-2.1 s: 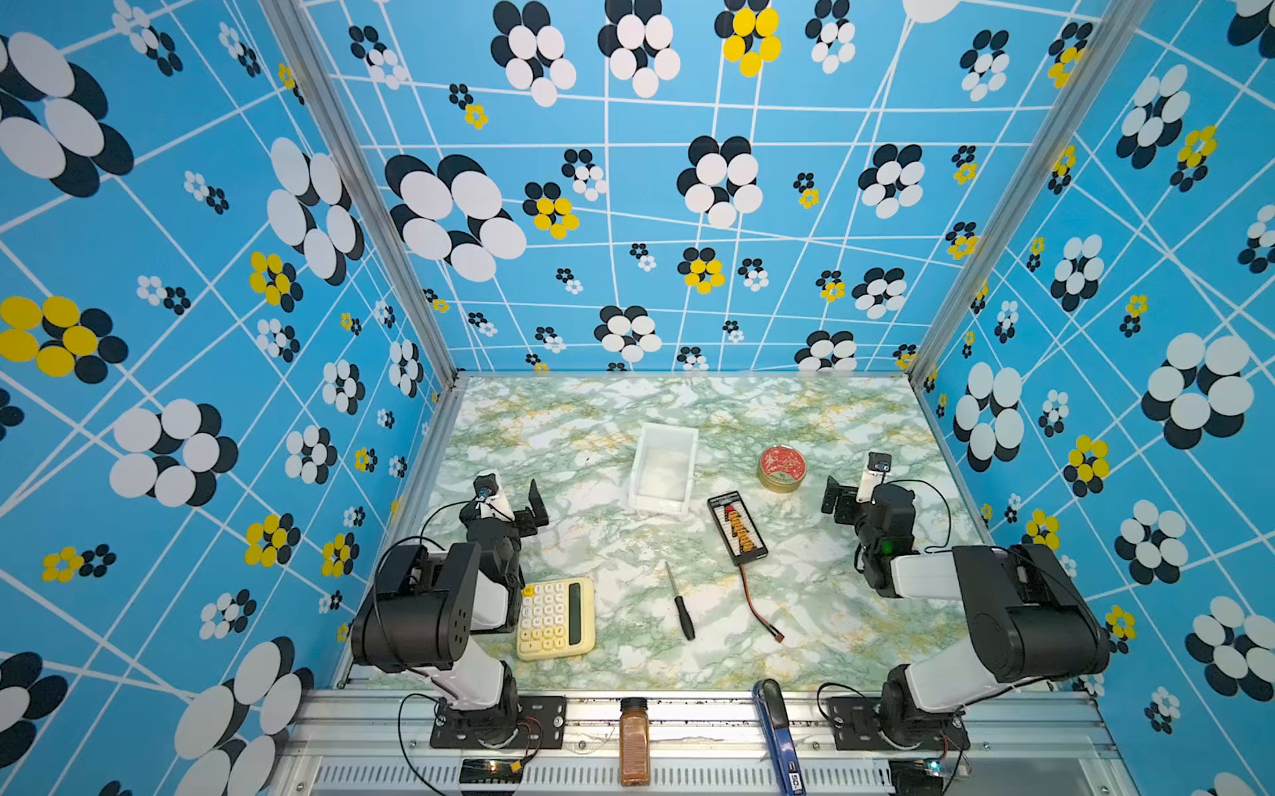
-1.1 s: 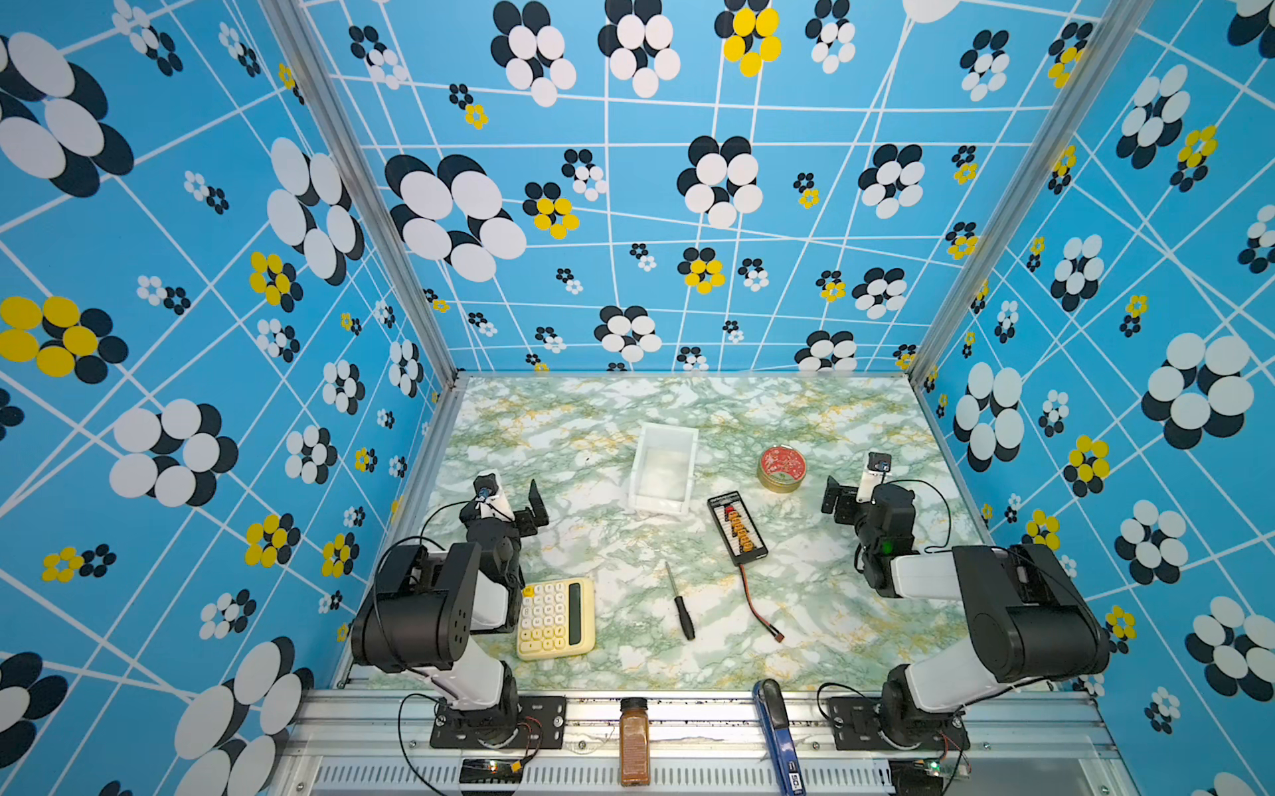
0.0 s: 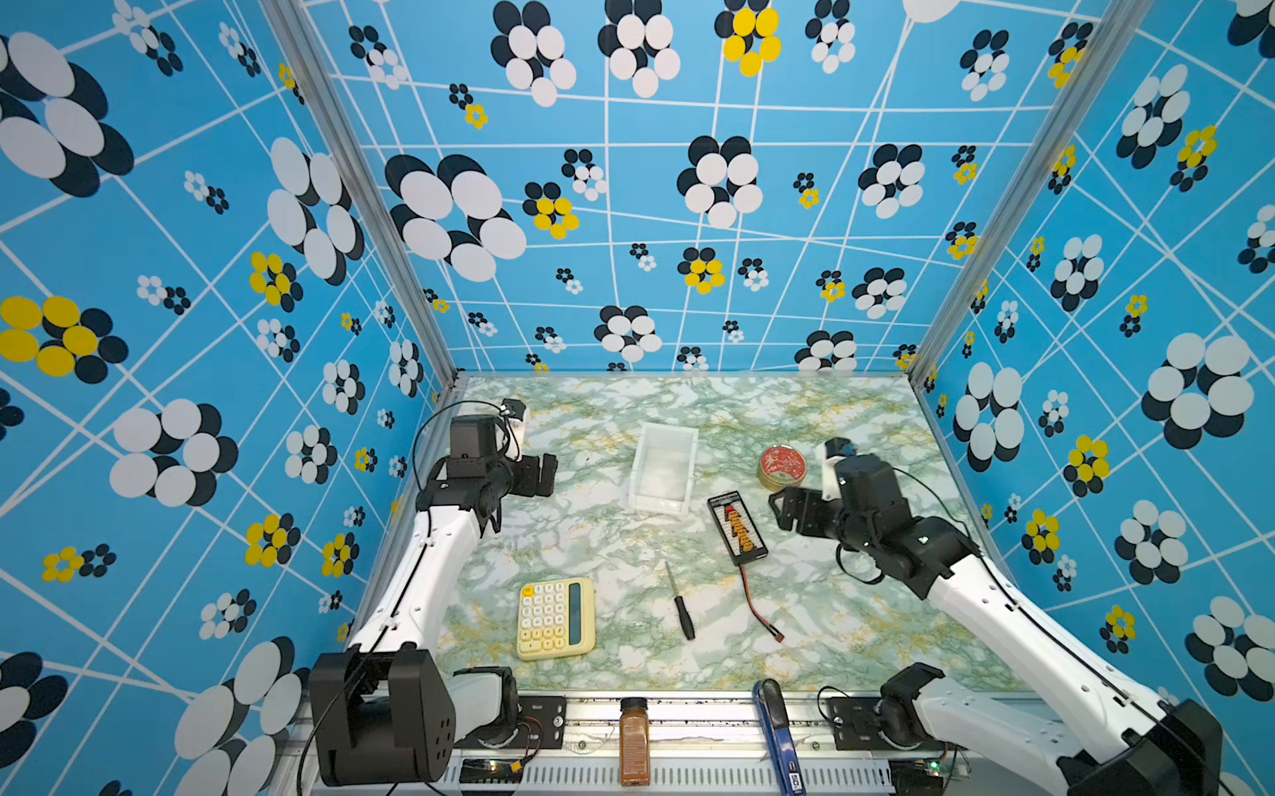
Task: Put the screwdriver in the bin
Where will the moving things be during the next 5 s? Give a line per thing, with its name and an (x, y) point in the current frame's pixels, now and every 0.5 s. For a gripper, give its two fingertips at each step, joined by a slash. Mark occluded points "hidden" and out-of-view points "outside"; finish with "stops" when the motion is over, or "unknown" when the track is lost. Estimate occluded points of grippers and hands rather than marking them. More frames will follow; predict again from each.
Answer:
left gripper: (556, 458)/(548, 468) (574, 456)/(564, 460) (604, 527)/(590, 527) (606, 551)/(592, 549) stops
right gripper: (771, 496)/(783, 499) (691, 617)/(713, 611) (675, 631)/(699, 623) (673, 635)/(699, 627) (673, 633)/(697, 625) (679, 631)/(693, 627) (682, 582)/(696, 578) (665, 495)/(678, 491) (655, 490)/(669, 486) stops

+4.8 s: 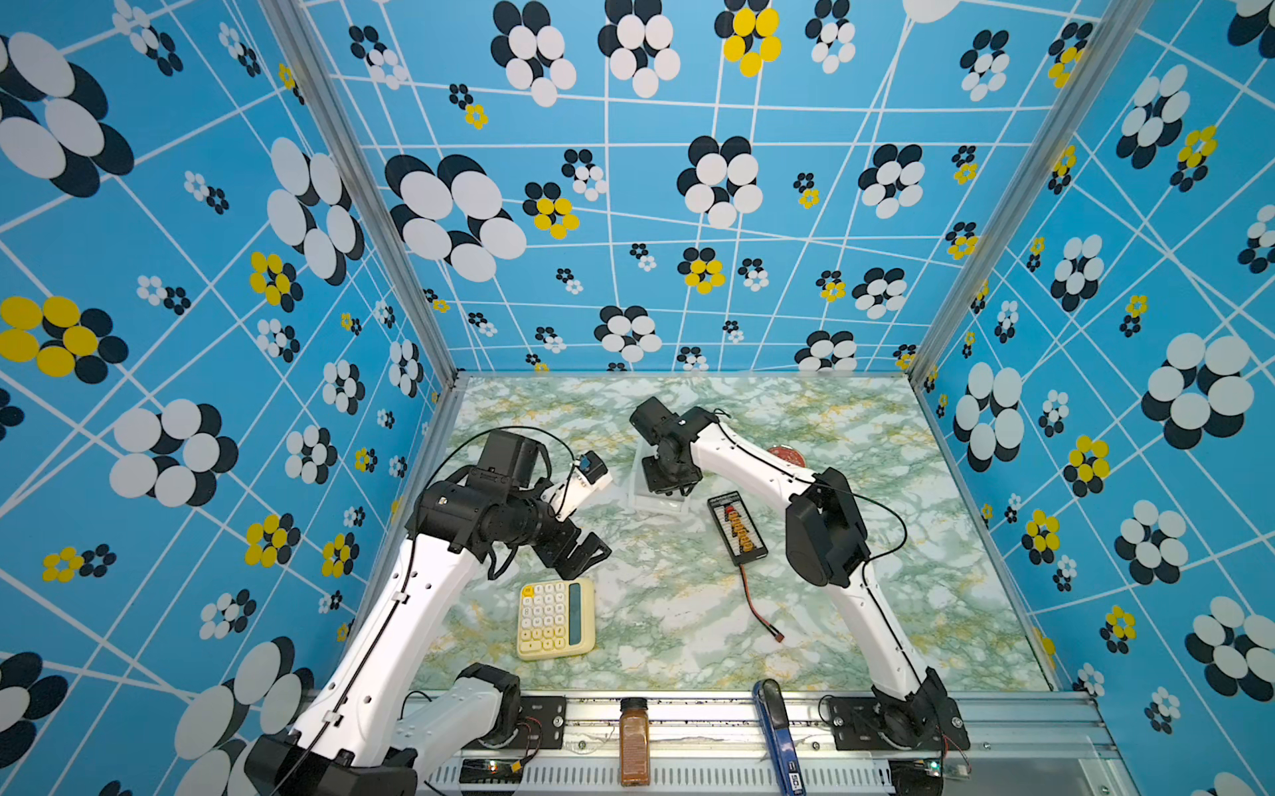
left gripper: (610, 553)/(596, 551) (610, 553)/(596, 551) (610, 553)/(596, 551) (608, 555)/(594, 551) (610, 548)/(596, 546) (611, 526)/(599, 524) (594, 502)/(584, 506) (564, 486)/(554, 494) (552, 483)/(542, 496) stops
right gripper: (655, 490)/(669, 486) (650, 486)/(678, 484) (649, 480)/(681, 478) (661, 457)/(686, 455) (702, 459)/(720, 458) (749, 481)/(761, 486) (784, 494)/(794, 502) (817, 496)/(827, 509) (845, 489)/(844, 506) stops

